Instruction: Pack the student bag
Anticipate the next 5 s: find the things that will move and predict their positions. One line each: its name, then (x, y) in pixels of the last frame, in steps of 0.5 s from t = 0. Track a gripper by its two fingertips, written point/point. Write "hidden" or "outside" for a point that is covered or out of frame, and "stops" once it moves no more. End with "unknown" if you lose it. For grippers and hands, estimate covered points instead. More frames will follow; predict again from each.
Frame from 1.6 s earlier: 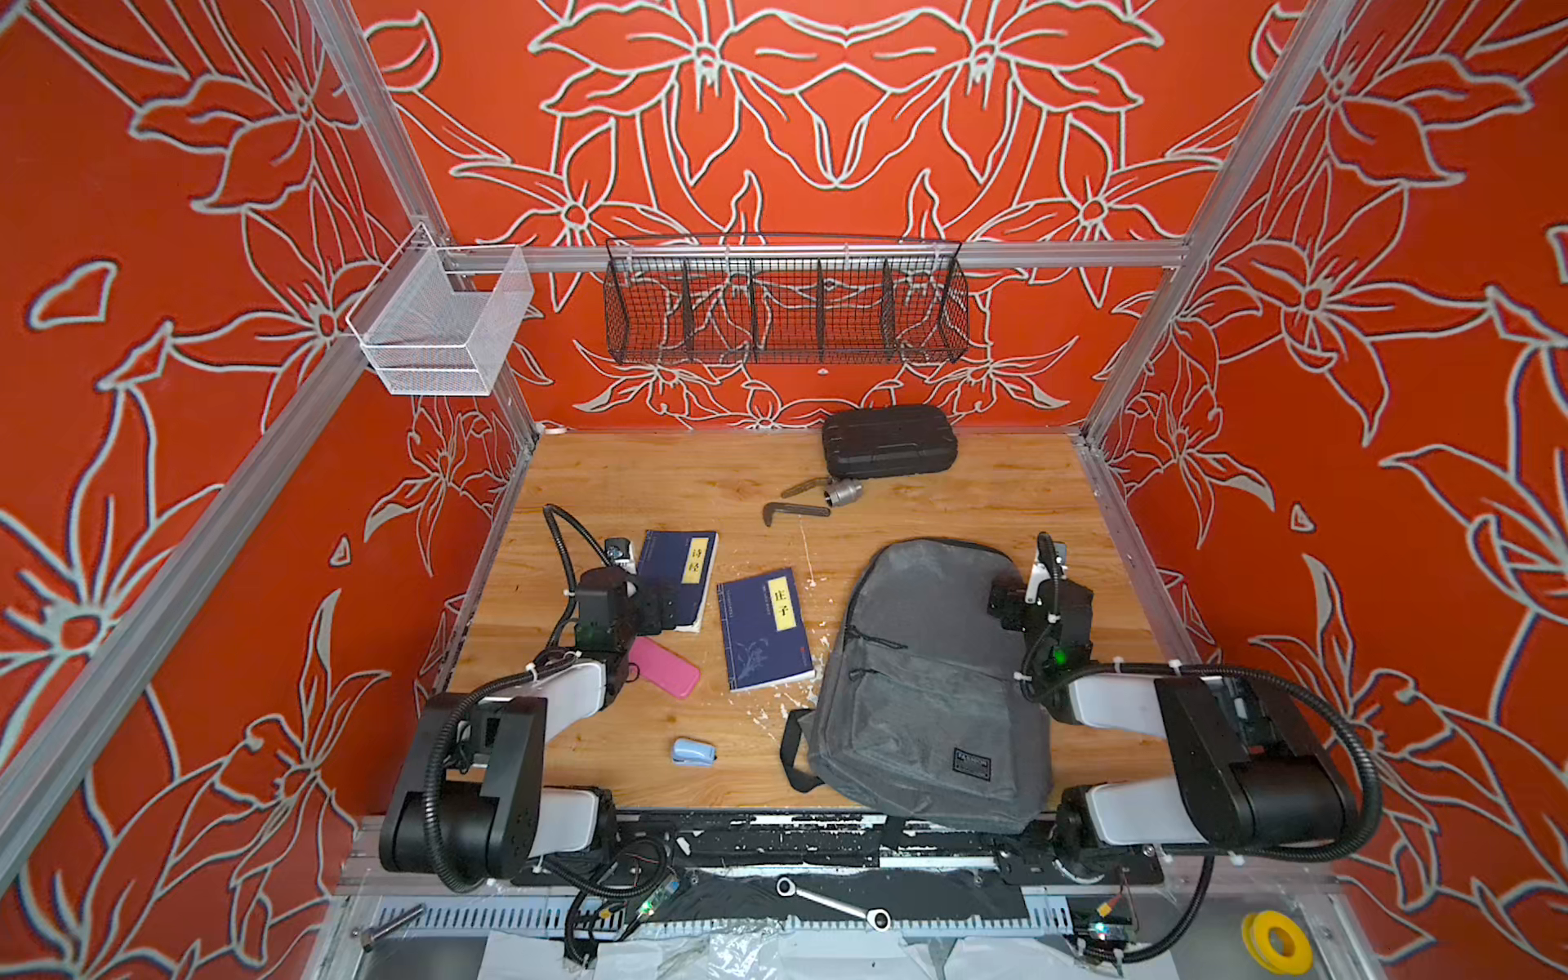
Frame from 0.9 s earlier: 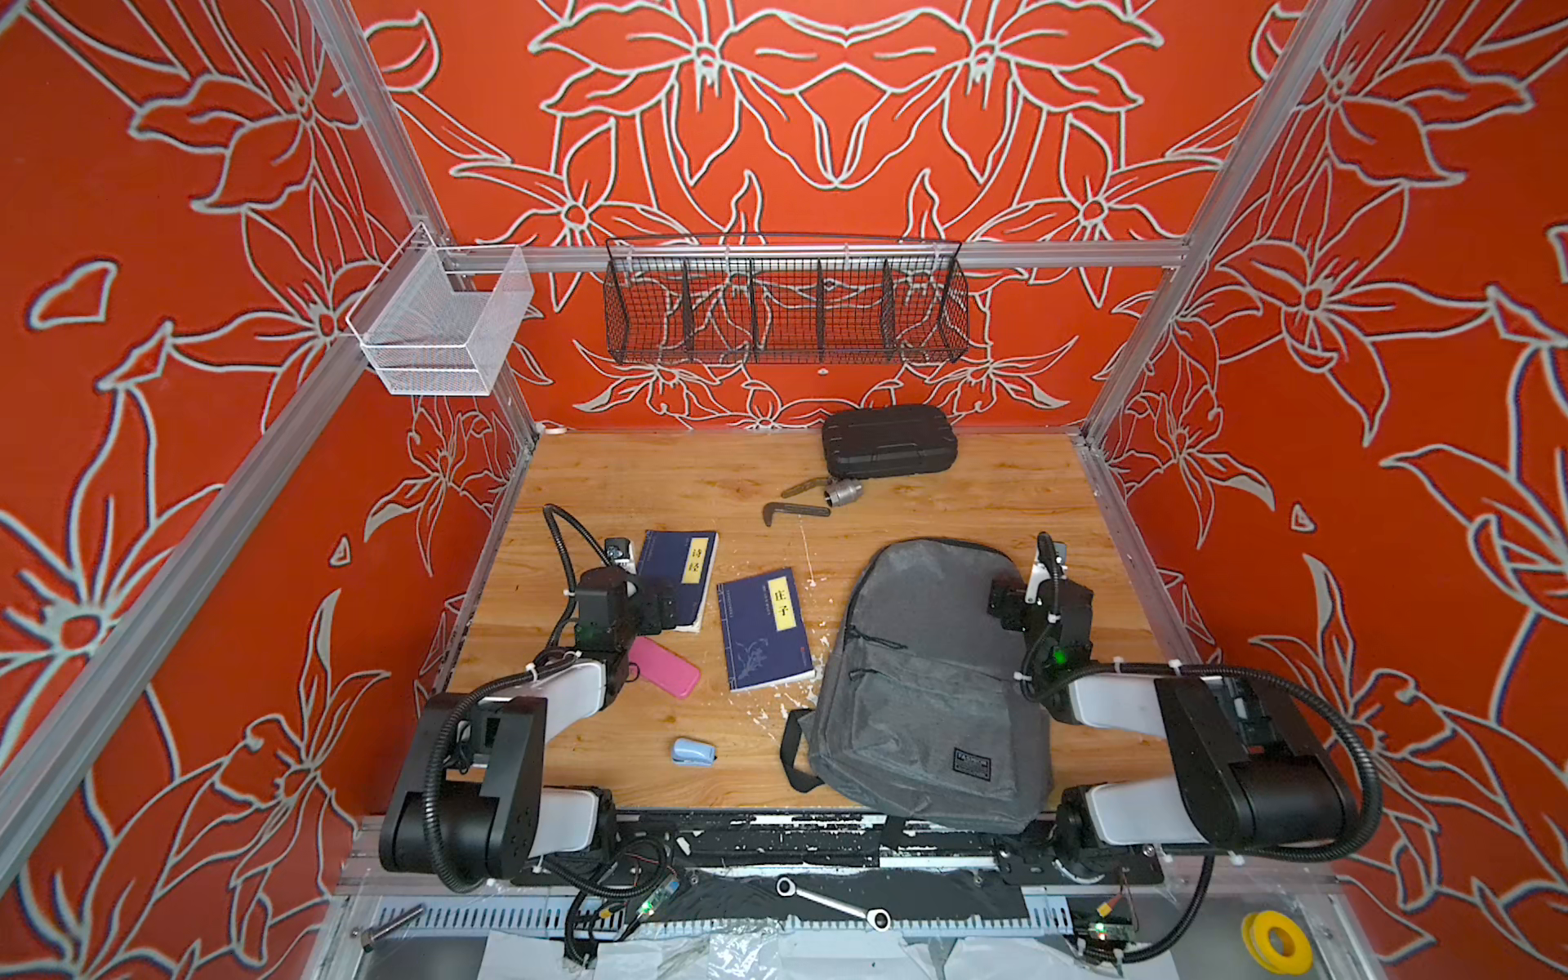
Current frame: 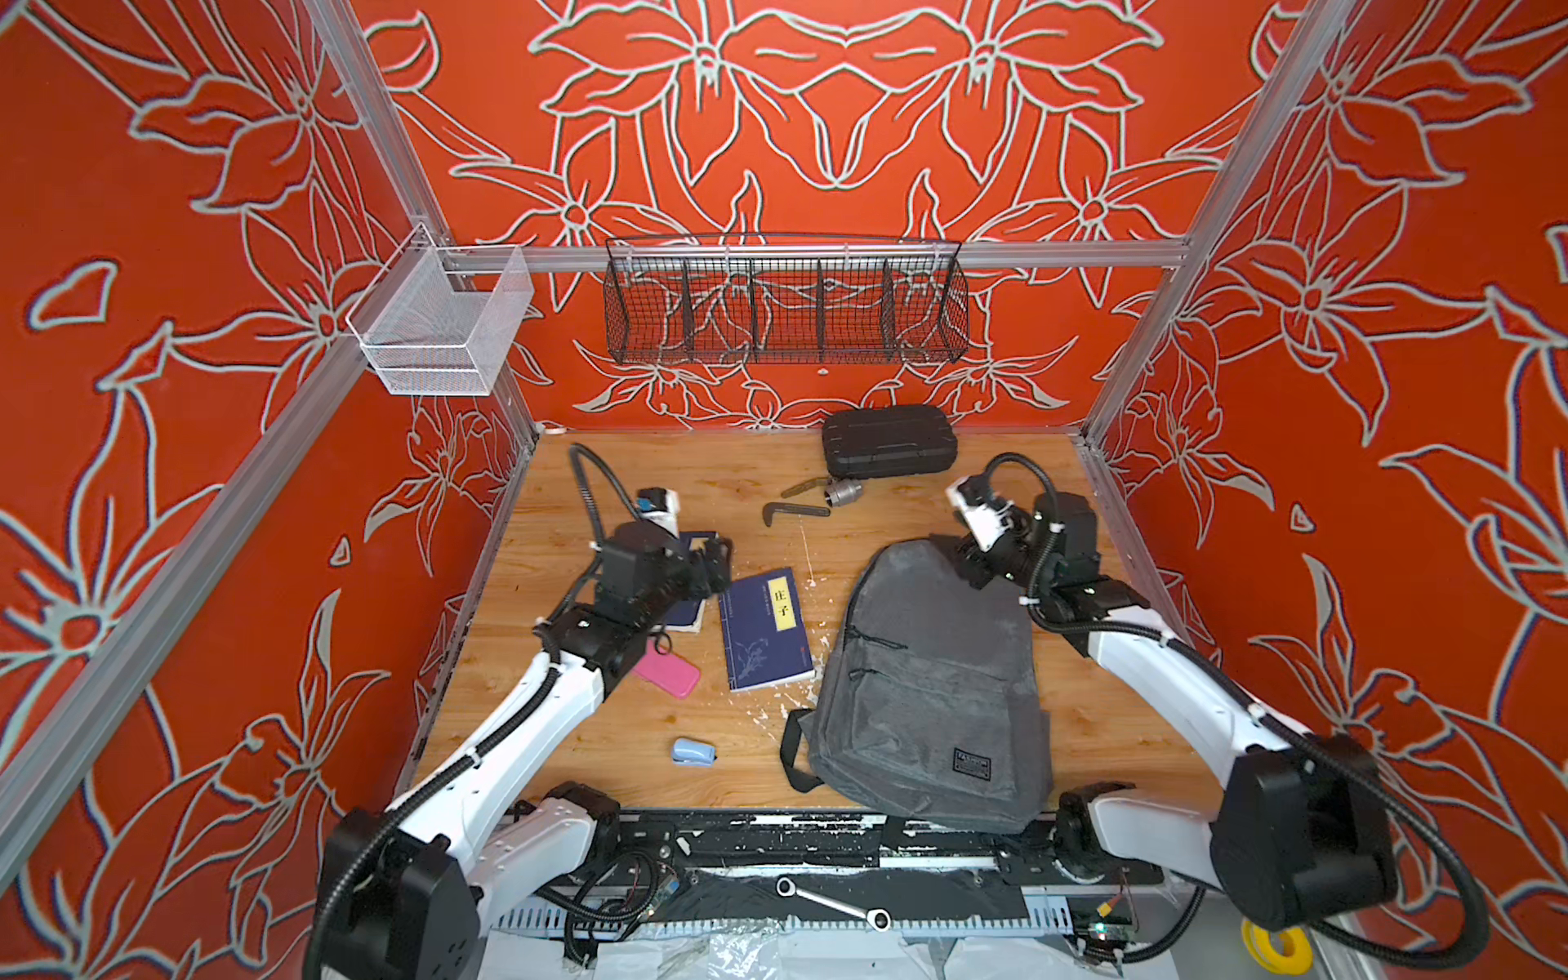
gray backpack: (929, 684) (929, 684) (929, 684) (929, 684) (919, 684) (909, 676) (910, 673) (911, 671) (907, 661) (894, 647) (890, 642)
left gripper: (728, 578)/(720, 551) (776, 624)/(769, 602) (824, 670)/(818, 653) (835, 684)/(833, 679) (823, 684)/(821, 679) (811, 674)/(808, 669) (830, 640)/(828, 631) (849, 606)/(848, 593) (847, 582)/(847, 570) (823, 579)/(823, 571) (816, 585)/(816, 578)
right gripper: (956, 573)/(963, 554) (917, 600)/(925, 587) (878, 626)/(887, 621) (865, 630)/(870, 627) (872, 590)/(877, 588) (882, 554)/(887, 551) (882, 554)/(887, 551) (882, 554)/(887, 551) (889, 542)/(894, 539) (916, 507)/(920, 502) (947, 476)/(949, 471)

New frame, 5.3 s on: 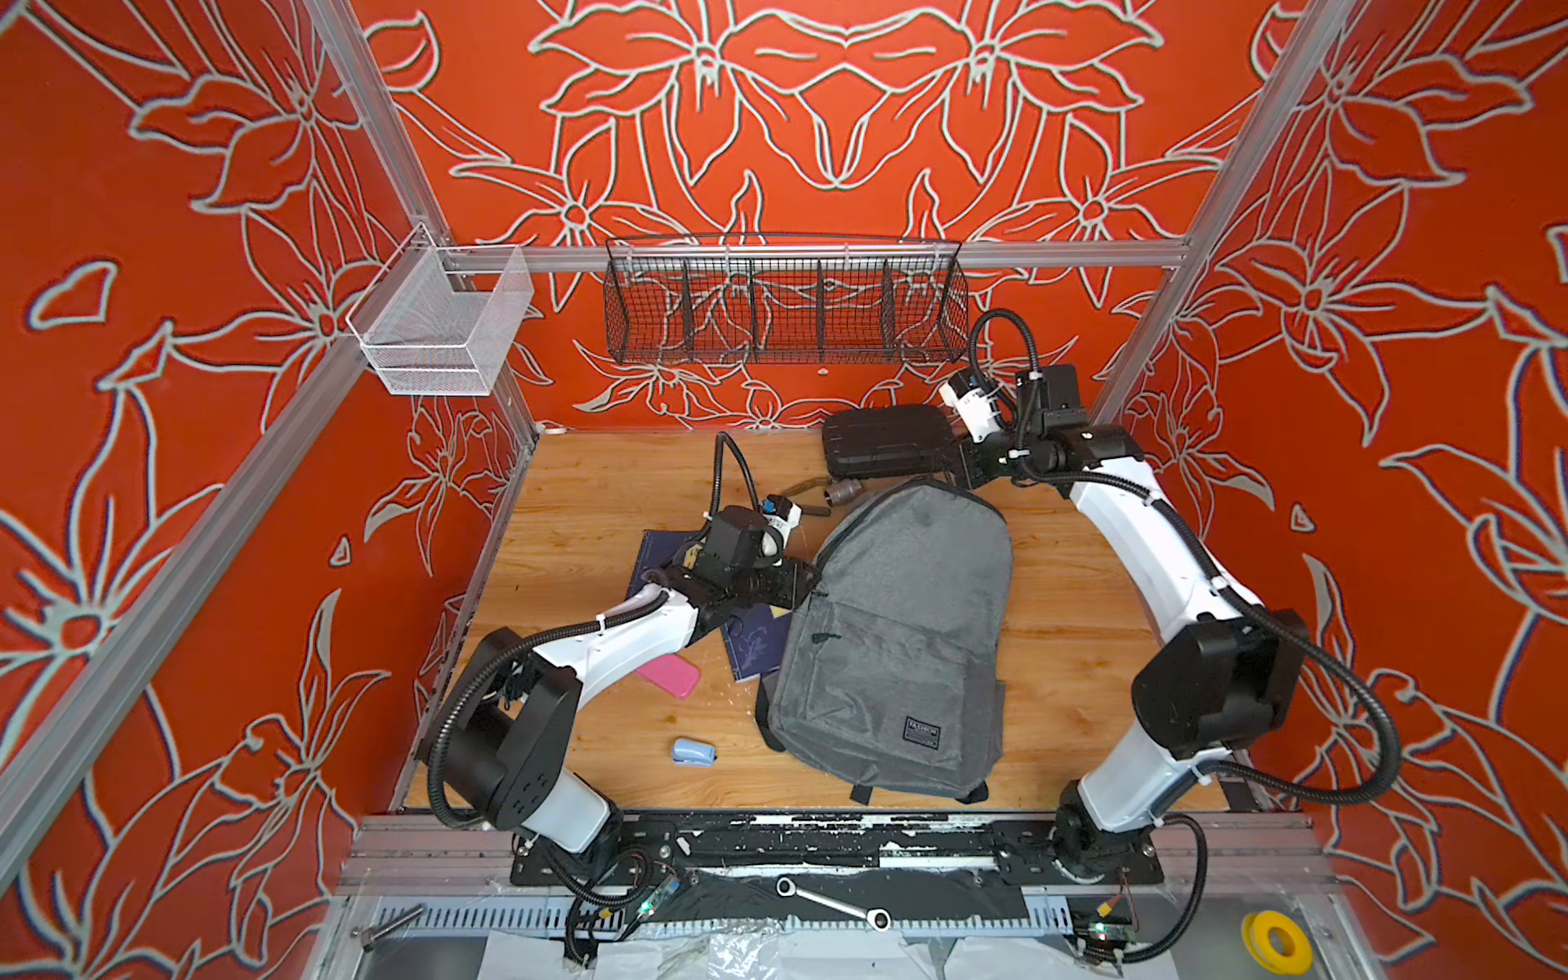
gray backpack: (894, 639) (887, 620) (887, 620) (887, 612) (872, 599) (874, 586) (918, 582) (868, 606) (871, 596) (869, 581) (881, 562)
left gripper: (816, 588)/(816, 581) (845, 492)/(845, 478) (875, 505)/(875, 492) (870, 490)/(867, 483) (822, 489)/(821, 481) (794, 490)/(794, 482) (836, 496)/(836, 485) (849, 478)/(846, 471) (840, 457)/(838, 449) (816, 439)/(813, 431) (790, 432)/(788, 425)
right gripper: (956, 470)/(958, 465) (924, 468)/(926, 463) (921, 468)/(924, 463) (926, 456)/(929, 451) (947, 449)/(949, 444) (959, 441)/(962, 436) (939, 433)/(942, 428) (915, 451)/(917, 446) (919, 454)/(921, 449) (938, 464)/(940, 459) (969, 470)/(972, 463)

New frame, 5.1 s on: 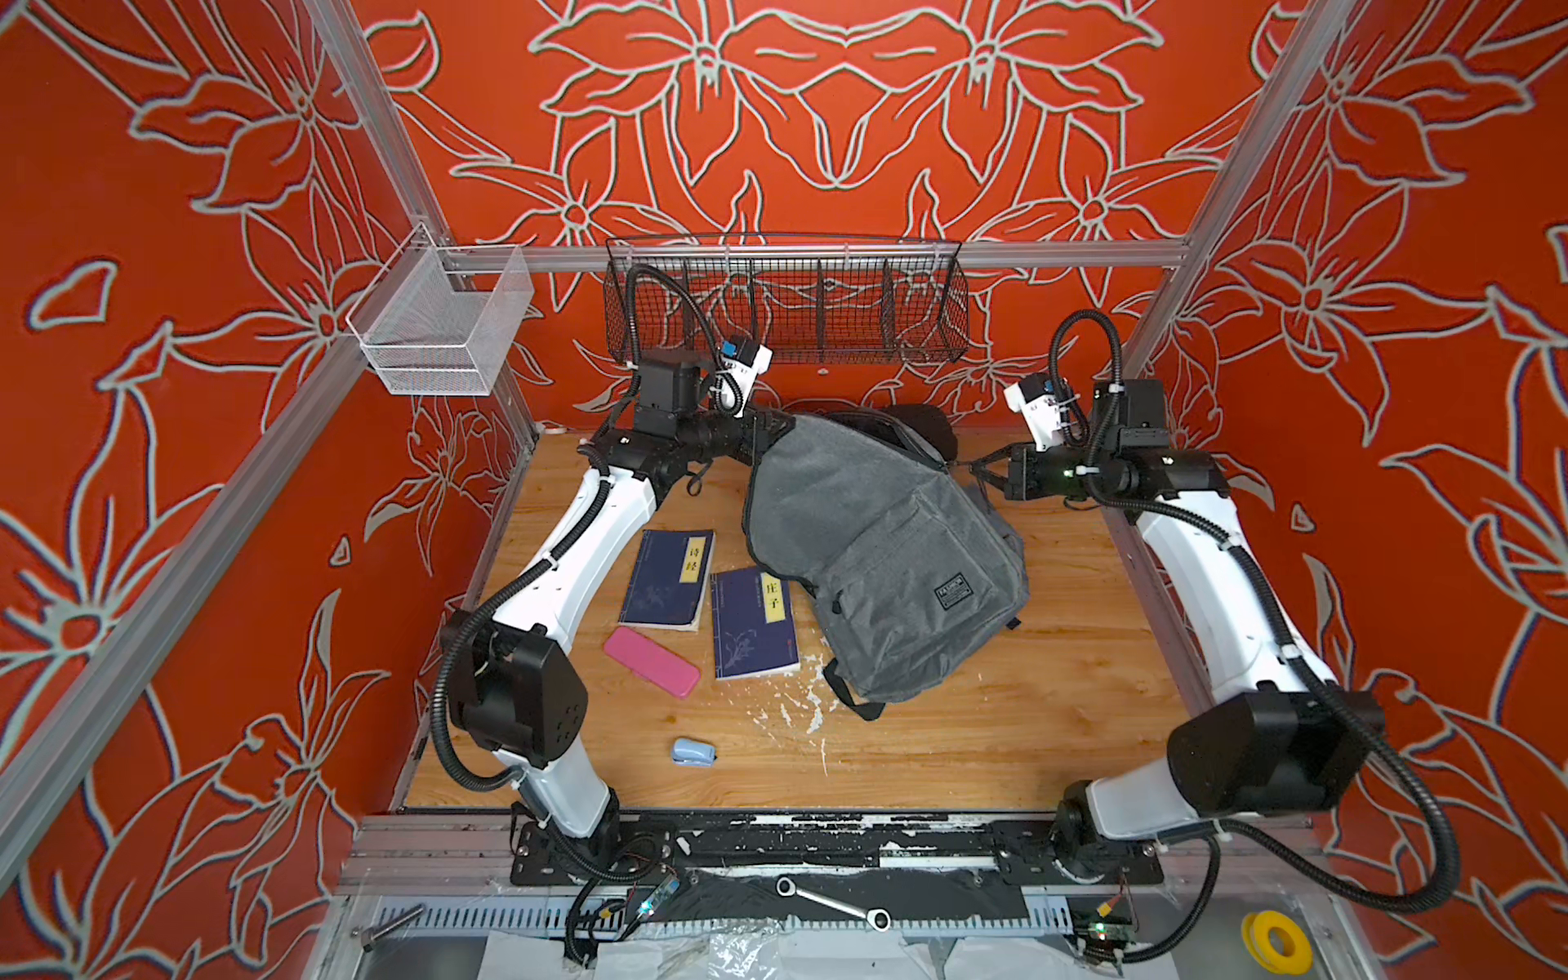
gray backpack: (885, 559) (897, 586) (894, 578) (916, 576) (938, 573) (935, 589) stops
left gripper: (787, 431)/(784, 424) (858, 475)/(855, 468) (877, 446)/(875, 439) (862, 461)/(860, 453) (848, 475)/(845, 468) (865, 505)/(863, 498) (872, 515)/(870, 508) (875, 510)/(873, 503) (814, 524)/(803, 500) (740, 569)/(734, 539) (713, 592)/(718, 567)
right gripper: (975, 470)/(977, 463) (970, 461)/(975, 446) (985, 603)/(992, 586) (1023, 579)/(1028, 567) (1061, 556)/(1063, 549) (987, 539)/(990, 523) (908, 589)/(909, 568) (879, 617)/(879, 604) (902, 596)/(902, 589) (834, 596)/(832, 576) (767, 644)/(767, 623)

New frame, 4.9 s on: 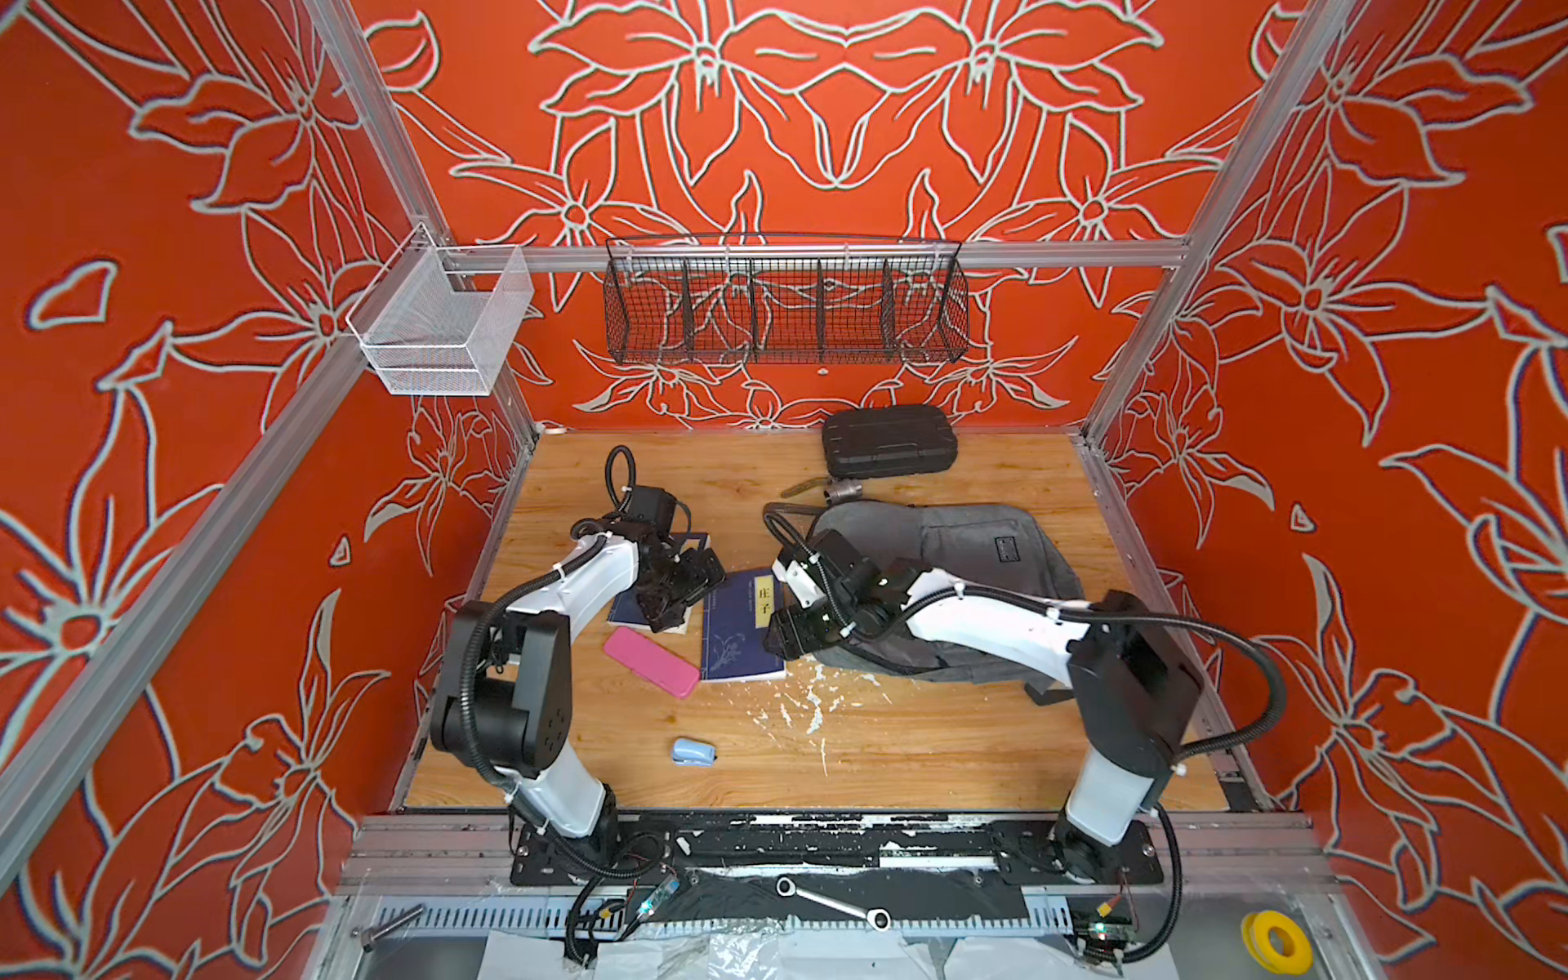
blue book with yellow label: (742, 625) (735, 623) (738, 613) (745, 592) (738, 581) (774, 572) (779, 561) (782, 556) (783, 551) (776, 551) (769, 551)
left gripper: (715, 588)/(718, 563) (705, 607)/(720, 579) (702, 615)/(722, 586) (716, 551)/(718, 520) (702, 521)/(704, 491) (710, 551)/(717, 531) (728, 549)/(730, 534) (737, 539)/(738, 529) (743, 531)/(743, 524) (735, 529)/(735, 522) (728, 527)/(728, 519)
right gripper: (769, 644)/(769, 622) (759, 643)/(761, 626) (762, 633)/(763, 623) (769, 614)/(769, 607) (778, 601)/(778, 594) (820, 593)/(820, 586) (826, 581)/(826, 573) (845, 578)/(845, 566) (859, 575)/(859, 560) stops

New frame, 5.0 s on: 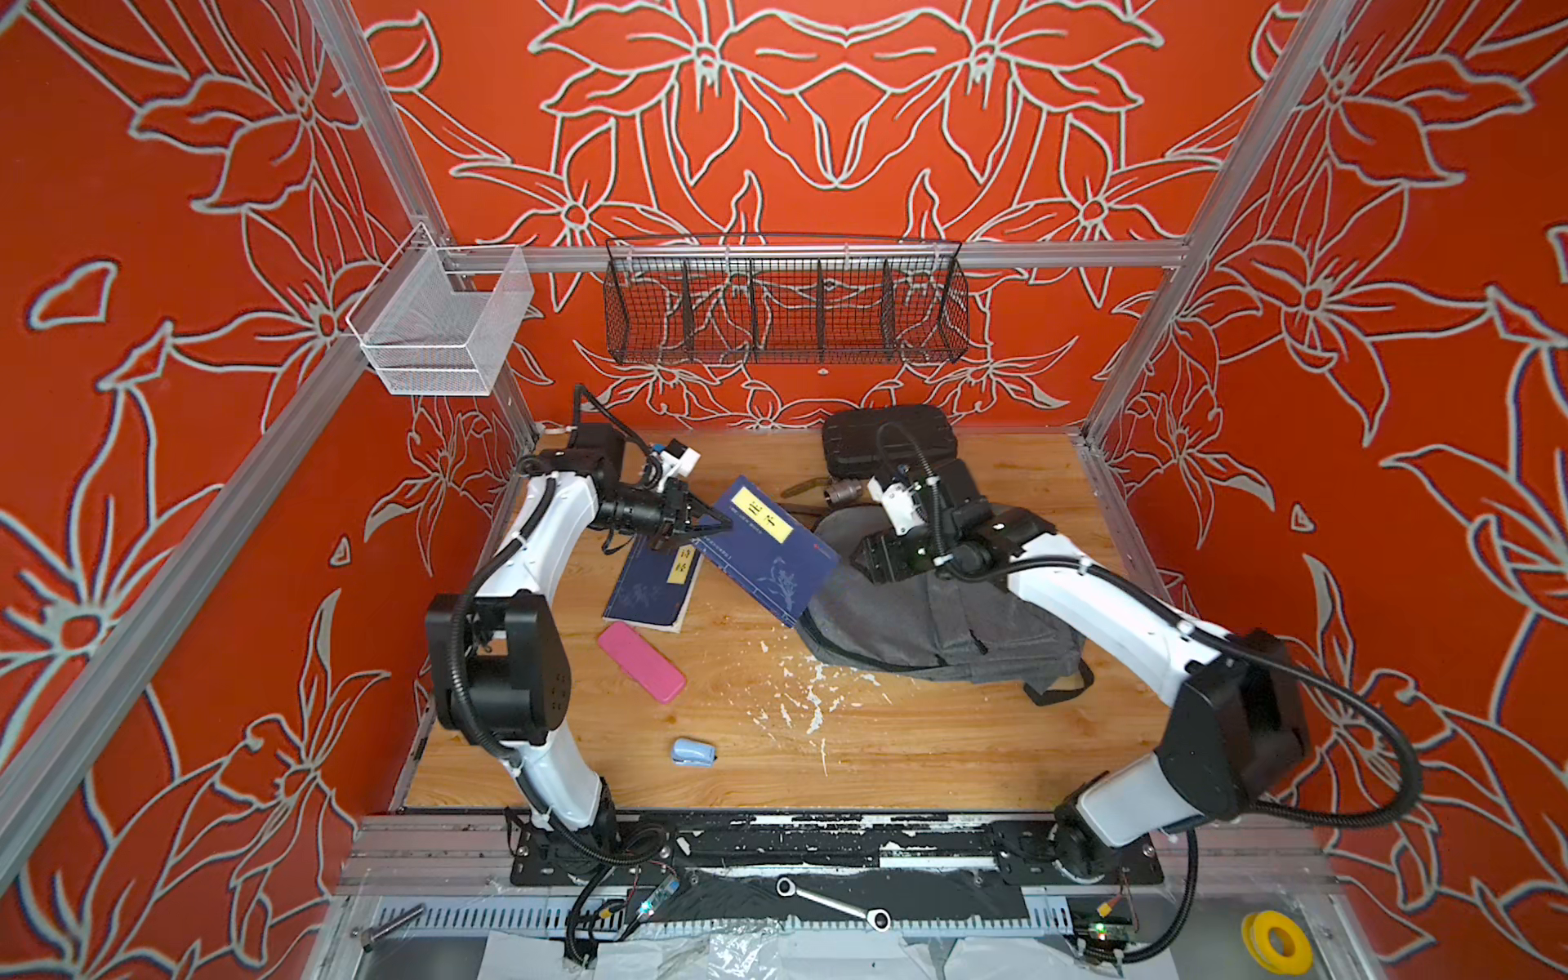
blue book with yellow label: (769, 551) (727, 536) (757, 551) (820, 555) hidden hidden hidden hidden hidden hidden hidden
left gripper: (728, 527)/(728, 519) (693, 517)/(693, 510) (727, 534)/(727, 527) (798, 540)/(798, 532) (801, 533)/(798, 511) (688, 541)/(697, 513) (611, 566)/(631, 537) (607, 582)/(633, 550) (608, 583)/(635, 549) (610, 581)/(635, 545) (606, 541)/(633, 510)
right gripper: (853, 568)/(855, 549) (829, 597)/(828, 586) (881, 566)/(880, 558) (893, 557)/(893, 549) (875, 554)/(877, 543) (778, 557)/(783, 539) (693, 576)/(700, 555) (669, 576)/(676, 560) (663, 563)/(668, 555) stops

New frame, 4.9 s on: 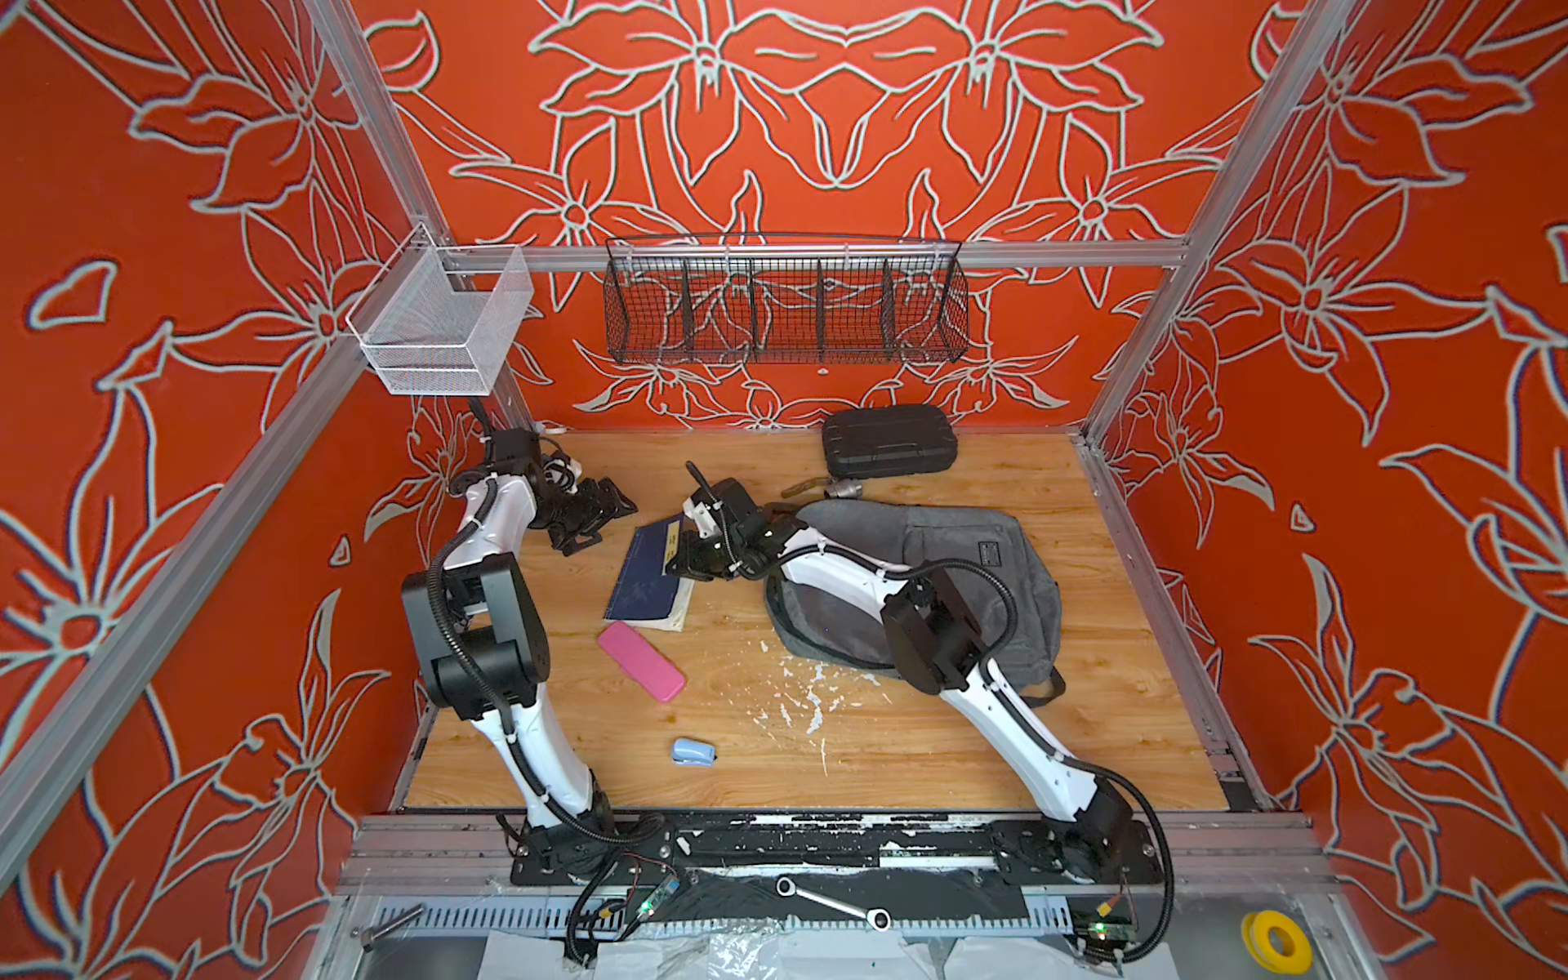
blue book with yellow label: (652, 573) (664, 558) (675, 555) (684, 565) (694, 539) (713, 486) (733, 481) (746, 500) (761, 521) (733, 532) (693, 537)
left gripper: (603, 537)/(632, 507) (620, 558)/(638, 522) (635, 565)/(649, 533) (646, 555)/(659, 537) (655, 523)/(667, 507) (665, 475)/(683, 451) (680, 466)/(698, 441) (694, 461)/(708, 441) (724, 472)/(733, 459) (710, 489)/(712, 480) (666, 498)/(666, 491)
right gripper: (666, 568)/(671, 561) (674, 544)/(677, 537) (676, 528)/(679, 521) (685, 535)/(687, 526) (709, 529)/(712, 519) (731, 496)/(732, 487) (737, 487)/(736, 476) (749, 504)/(750, 496) (762, 523)/(764, 515) (796, 539)/(800, 525) (806, 584)/(805, 565)

